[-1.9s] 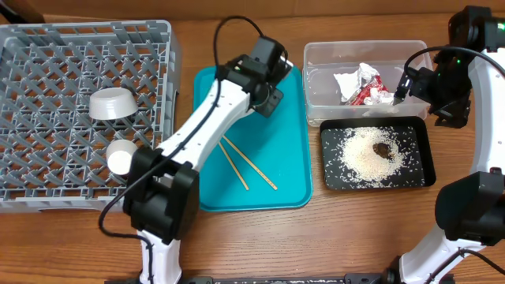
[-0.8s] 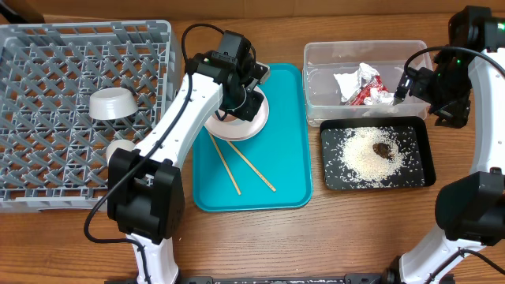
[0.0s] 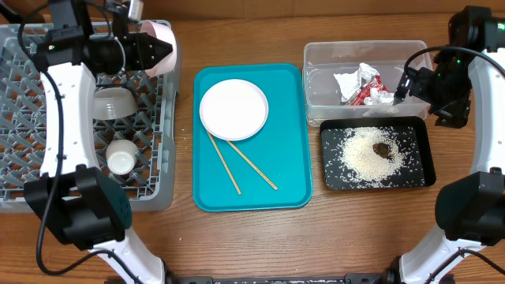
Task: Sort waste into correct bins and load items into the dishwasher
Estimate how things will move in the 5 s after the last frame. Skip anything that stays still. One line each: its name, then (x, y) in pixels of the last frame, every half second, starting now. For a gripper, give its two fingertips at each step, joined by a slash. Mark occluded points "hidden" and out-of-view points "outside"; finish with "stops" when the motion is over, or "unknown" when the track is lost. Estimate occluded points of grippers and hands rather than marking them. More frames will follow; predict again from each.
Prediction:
small pink bowl: (159, 47) (144, 37) (142, 36) (132, 50) (122, 62) (122, 66) stops
pale pink plate: (234, 110) (234, 110) (234, 110) (234, 110) (234, 110) (234, 110) (234, 110) (234, 110) (234, 110) (233, 109) (224, 87)
robot's left gripper: (171, 48)/(171, 48) (148, 34)/(148, 34) (158, 37)/(158, 37) (128, 59)/(131, 57) (112, 74)/(120, 63) (156, 85)/(191, 78) (187, 131)/(232, 126) (205, 111)/(249, 118) (249, 111)/(275, 126) (255, 132)/(262, 136) (260, 107)/(260, 107)

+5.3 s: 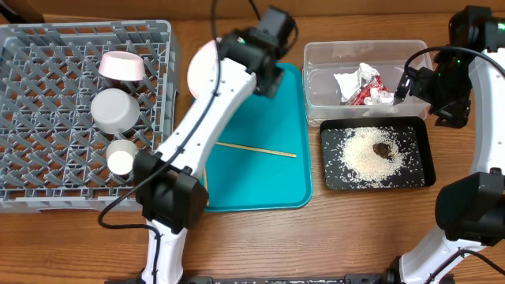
pale pink plate: (217, 71) (174, 53) (163, 54) (159, 65) (159, 69) hidden (159, 69) stops
wooden chopstick: (204, 162) (204, 162) (204, 162) (204, 162) (204, 162) (204, 162) (205, 162) (209, 161) (215, 159) (217, 155) (208, 150)
wooden chopstick: (252, 149) (252, 149) (252, 149) (252, 149) (252, 149) (252, 149) (252, 149) (252, 149) (264, 148) (280, 146) (280, 145)
robot's left gripper: (256, 82)/(256, 82) (192, 45)/(192, 45) (176, 46)/(176, 46) (150, 53)/(172, 45) (176, 87)/(218, 80) (200, 152)/(238, 146) (200, 176)/(236, 169) (206, 180)/(234, 177) (216, 179)/(224, 178) (220, 179)/(220, 179) (208, 164)/(208, 164)

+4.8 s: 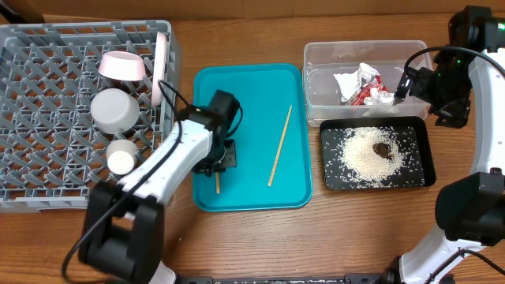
wooden chopstick: (215, 150) (190, 145) (144, 124) (152, 133) (153, 136) (153, 139) hidden hidden hidden (154, 144) (154, 144)
wooden chopstick: (280, 145) (280, 145) (280, 145) (280, 145) (280, 145) (280, 145) (264, 137) (237, 124) (211, 110) (163, 116) (148, 119)
robot's left gripper: (217, 168)/(217, 168) (199, 167)/(199, 167) (142, 147)/(142, 147) (152, 149)/(154, 149) (156, 126)/(180, 123) (272, 132)/(296, 139) (275, 152)/(278, 153) (269, 143)/(269, 143) (210, 115)/(210, 115) (151, 114)/(151, 114) (151, 134)/(151, 134)

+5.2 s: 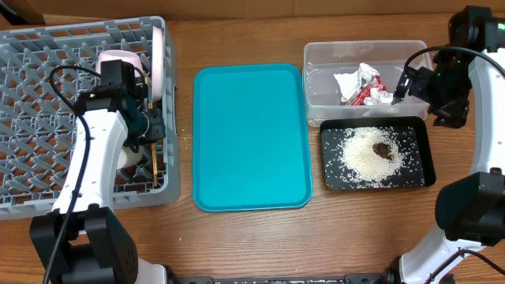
wooden chopstick: (150, 119) (156, 135) (155, 140) stops
robot's left gripper: (152, 136)/(155, 135) (134, 131)/(172, 124) (131, 149)/(173, 141) (114, 176)/(163, 171) (112, 183)/(162, 179) (112, 184)/(162, 180) (112, 184)/(162, 180) (112, 184)/(162, 180) (112, 184)/(162, 180) (112, 184)/(162, 180) (135, 176)/(180, 176)
robot's right gripper: (393, 104)/(433, 123) (389, 89)/(428, 106) (331, 81)/(371, 87) (354, 100)/(397, 105) (378, 125)/(426, 131) (377, 111)/(423, 117) (383, 145)/(426, 145) (376, 156)/(416, 158) stops

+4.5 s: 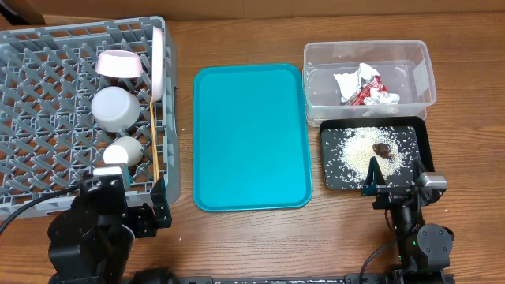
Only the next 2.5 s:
robot's left gripper: (112, 184)/(162, 180) (135, 176)/(180, 176) (142, 161)/(185, 162) (147, 166)/(188, 167) stops

